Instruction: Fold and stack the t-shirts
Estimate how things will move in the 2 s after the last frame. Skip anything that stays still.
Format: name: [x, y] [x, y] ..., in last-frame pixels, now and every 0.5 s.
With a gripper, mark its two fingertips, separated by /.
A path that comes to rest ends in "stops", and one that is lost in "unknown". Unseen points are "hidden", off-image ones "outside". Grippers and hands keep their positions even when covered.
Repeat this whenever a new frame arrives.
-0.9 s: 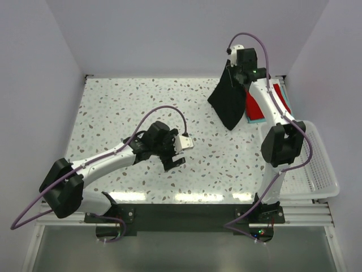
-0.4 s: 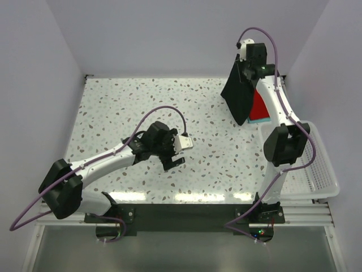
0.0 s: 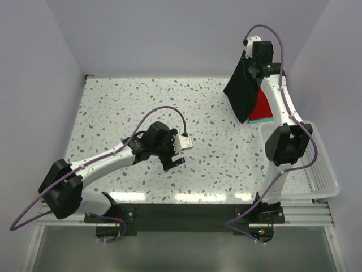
black t-shirt: [243, 92] [249, 92] [258, 96] [263, 101] [264, 102]
robot's left gripper: [174, 146]/[178, 165] [173, 146]/[178, 165] [172, 147]/[176, 166] [168, 143]/[174, 161] [146, 120]/[157, 131]
robot's right gripper: [250, 74]/[251, 74] [259, 75]/[260, 75] [271, 80]/[272, 80] [274, 88]/[293, 87] [262, 77]/[283, 76]

